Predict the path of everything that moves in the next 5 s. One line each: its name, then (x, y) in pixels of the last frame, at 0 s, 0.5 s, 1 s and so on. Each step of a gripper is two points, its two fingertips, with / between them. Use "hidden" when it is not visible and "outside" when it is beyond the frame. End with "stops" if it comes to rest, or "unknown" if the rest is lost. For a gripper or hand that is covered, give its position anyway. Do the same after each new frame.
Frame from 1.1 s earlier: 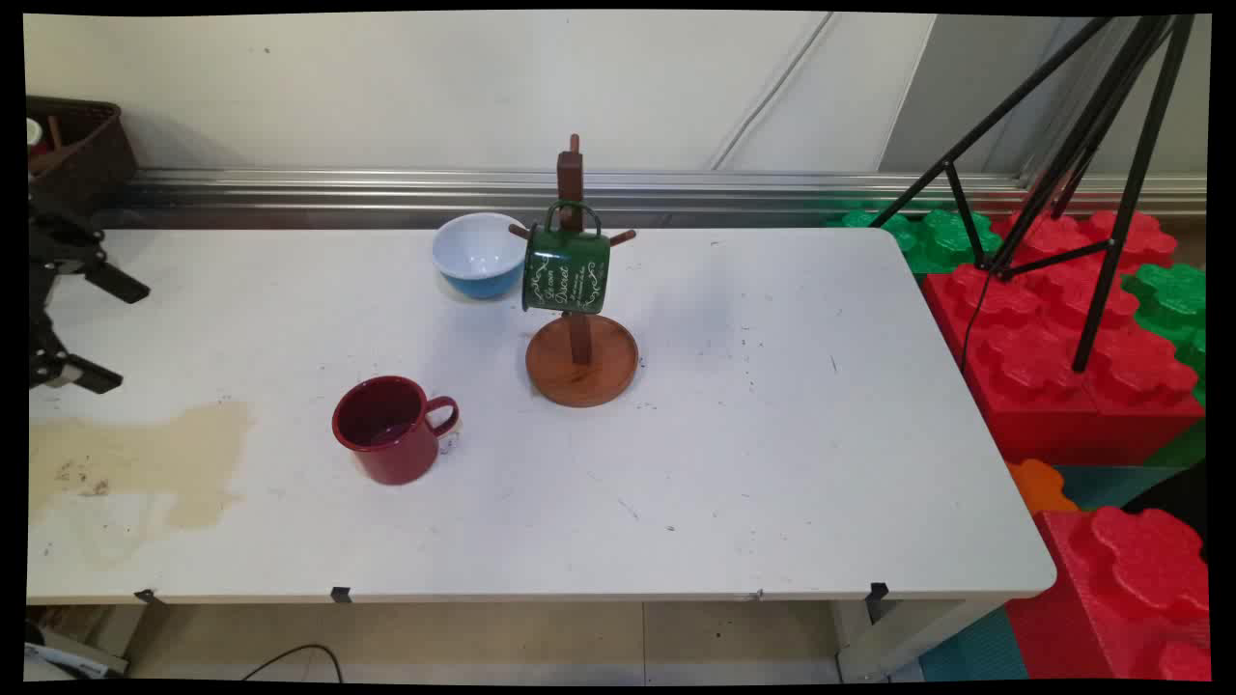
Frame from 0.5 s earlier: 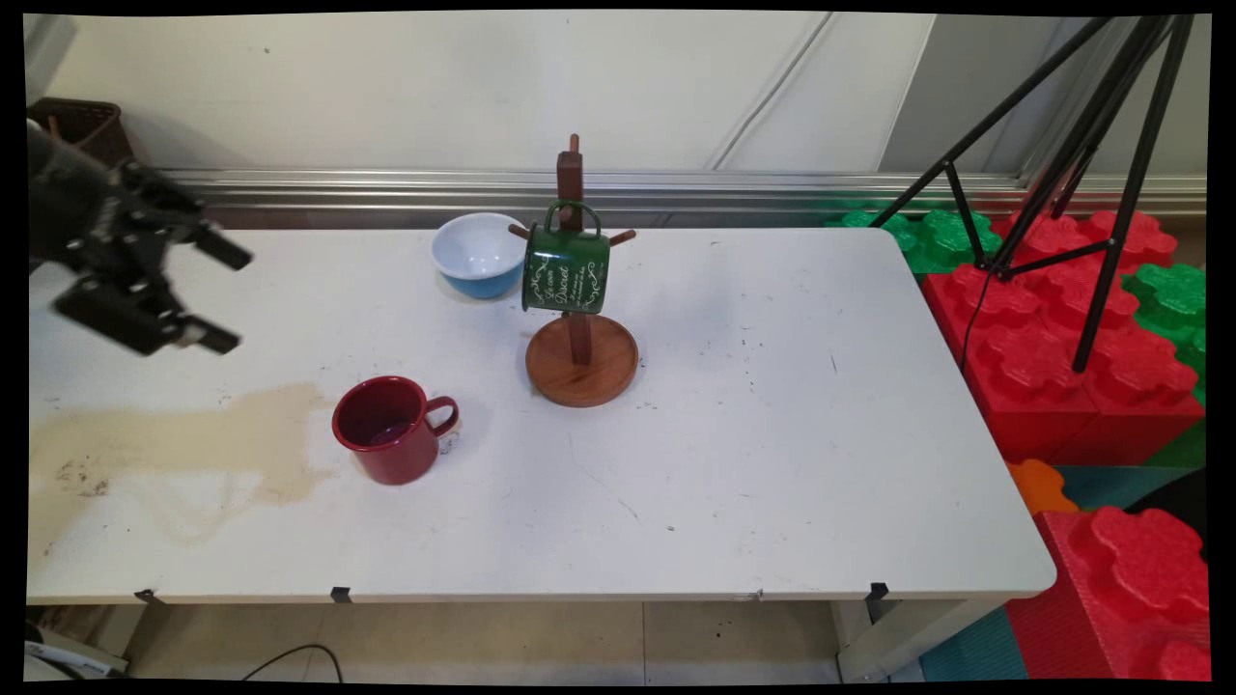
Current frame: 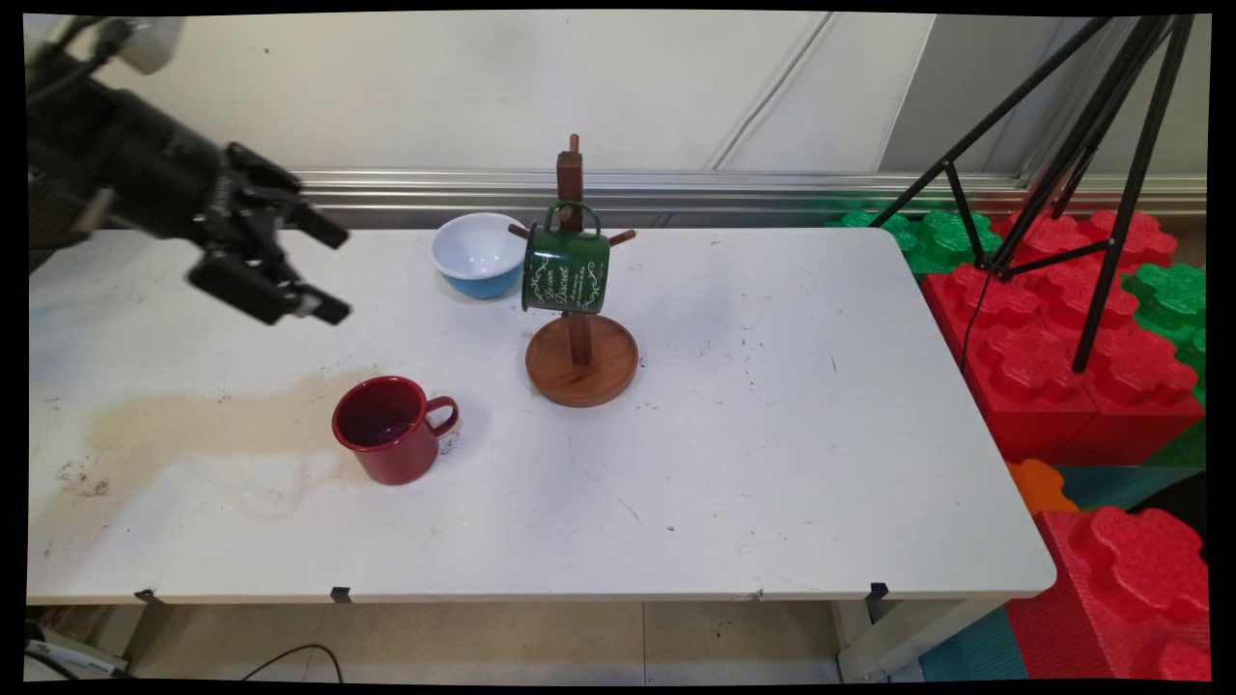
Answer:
green mug with white lettering: (566, 268) (566, 268) (566, 268) (567, 268) (570, 268) (573, 268) (570, 265) (566, 263) (548, 272) (520, 287) (483, 290)
black robot gripper: (344, 239)/(346, 315) (431, 241)/(445, 307) (484, 251)/(508, 312) (522, 263)/(548, 320) (553, 275)/(574, 318) (566, 281)/(583, 310) (560, 277)/(577, 306) (554, 273)/(571, 302) (534, 282)/(549, 314) (505, 298)/(517, 330) (468, 302)/(476, 335)

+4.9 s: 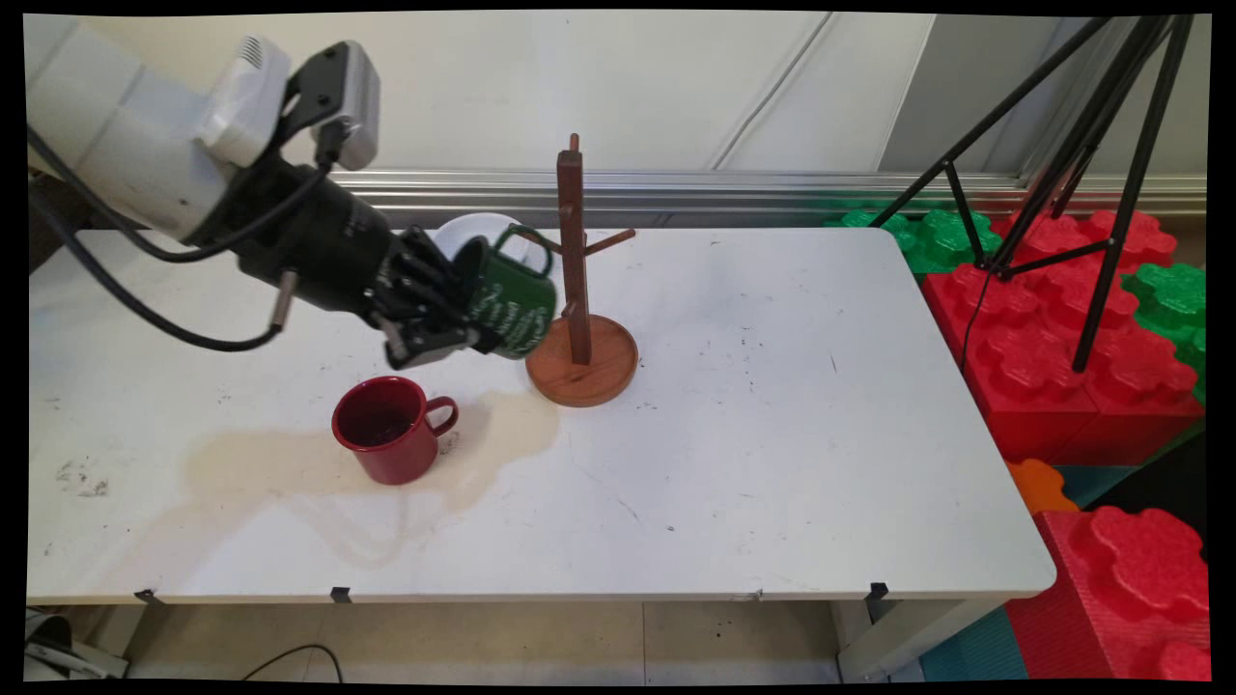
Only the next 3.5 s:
green mug with white lettering: (500, 297) (445, 272) (408, 250) (386, 248) (387, 270) (394, 288) (404, 300) (413, 313)
black robot gripper: (485, 309)/(494, 342) (433, 284)/(436, 316) (399, 263)/(398, 290) (380, 262)/(377, 286) (382, 284)/(379, 306) (391, 301)/(387, 322) (400, 312)/(396, 332) (409, 323)/(405, 343)

